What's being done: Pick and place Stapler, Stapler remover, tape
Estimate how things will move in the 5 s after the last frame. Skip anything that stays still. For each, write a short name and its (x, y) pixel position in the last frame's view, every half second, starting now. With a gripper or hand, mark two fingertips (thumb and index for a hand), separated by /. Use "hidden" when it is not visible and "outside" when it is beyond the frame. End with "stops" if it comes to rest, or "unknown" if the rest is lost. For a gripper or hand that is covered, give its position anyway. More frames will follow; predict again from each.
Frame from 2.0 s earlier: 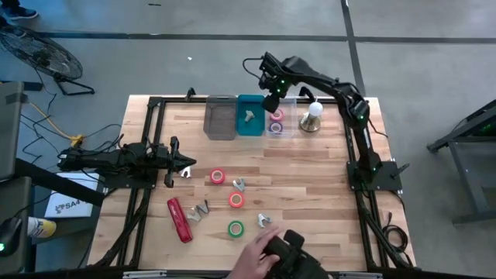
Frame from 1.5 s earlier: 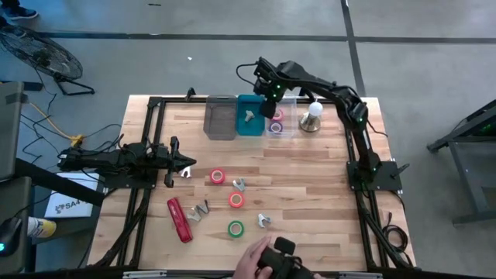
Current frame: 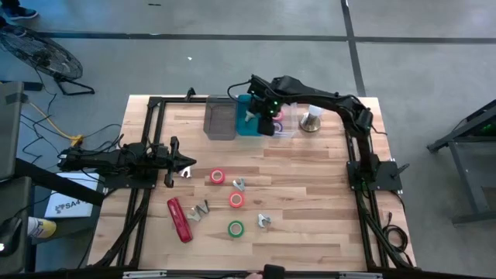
robot's right gripper: (261, 125)/(262, 118) (272, 137)/(272, 130) (269, 143)/(271, 136) (266, 148)/(269, 142) (267, 159)/(270, 153) (267, 170)/(271, 164) (269, 190)/(273, 184) (270, 209)/(273, 202) (266, 219)/(269, 212) stops

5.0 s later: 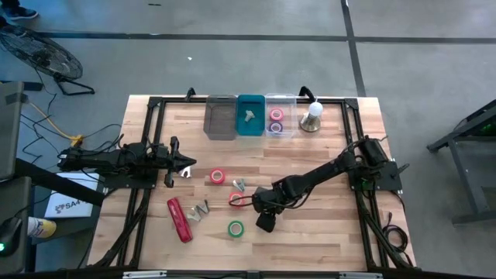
hand on the left: outside outside outside outside outside outside (257, 277)/(270, 263) (257, 277)/(270, 262) (272, 277)/(281, 266) outside outside
robot's right gripper: (264, 221)/(268, 211) (266, 221)/(270, 212) (269, 216)/(271, 212) (265, 206)/(266, 204) (249, 151)/(250, 150) (258, 118)/(258, 117) (256, 113)/(256, 112) (255, 117)/(255, 111) (257, 111)/(258, 104) (259, 116)/(259, 109) (269, 132)/(270, 125)

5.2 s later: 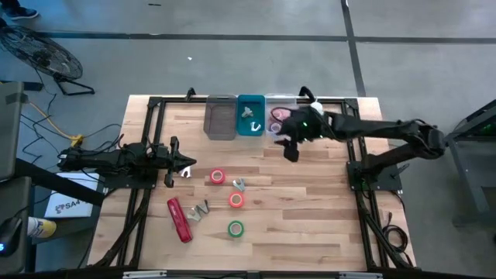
robot's right gripper: (274, 142)/(275, 135) (292, 166)/(292, 161) (304, 171)/(302, 165) (310, 175)/(307, 168) (310, 171)/(309, 164) (309, 164)/(309, 157) stops

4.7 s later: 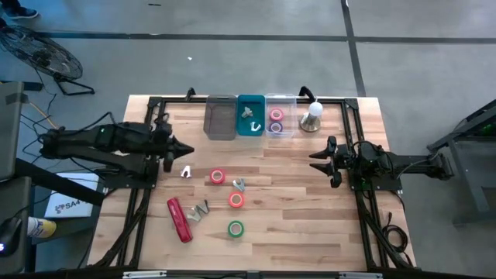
robot's left gripper: (194, 149)/(194, 149) (190, 166)/(197, 166) (179, 193)/(189, 190) (171, 211)/(182, 207) (165, 207)/(176, 203) (169, 209)/(183, 205) (171, 216)/(185, 212) (174, 220)/(183, 217) stops

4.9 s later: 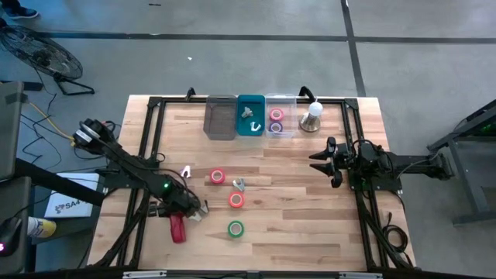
red stapler: (176, 220) (175, 214) (177, 205) (190, 183) (202, 156) (208, 133) (212, 113) (212, 105) (213, 111) stops
hand on the right: outside outside outside outside outside outside (158, 277)/(147, 272) (173, 267)/(162, 258) (193, 255)/(185, 247) (197, 252)/(190, 245) (196, 253)/(190, 246)
robot's left gripper: (172, 217)/(182, 216) (172, 211)/(182, 209) (175, 200)/(185, 199) (189, 179)/(199, 178) (203, 152)/(211, 152) (207, 128)/(214, 126) (212, 106)/(218, 105) (213, 99)/(220, 99) (211, 109)/(218, 110) (209, 113)/(217, 113) (208, 113)/(218, 113)

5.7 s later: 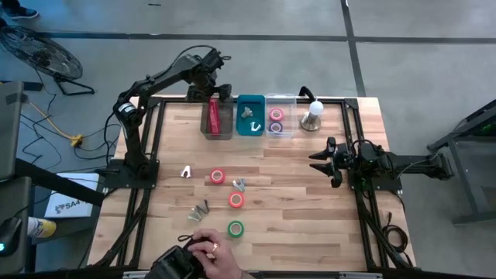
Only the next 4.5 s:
white stapler remover: (186, 172) (186, 172) (186, 172) (186, 172) (186, 172) (186, 172) (186, 172) (186, 172) (198, 154) (210, 136)
hand on the right: (195, 253)/(188, 248) (194, 276)/(187, 270) outside outside outside outside outside outside outside outside
robot's left gripper: (210, 102)/(224, 102) (197, 109)/(209, 111) (189, 118)/(201, 121) (175, 154)/(188, 155) (179, 169)/(192, 170) (179, 171)/(191, 171) (180, 173)/(192, 174) (184, 174)/(188, 175) (194, 166)/(198, 166) (215, 133)/(219, 133)

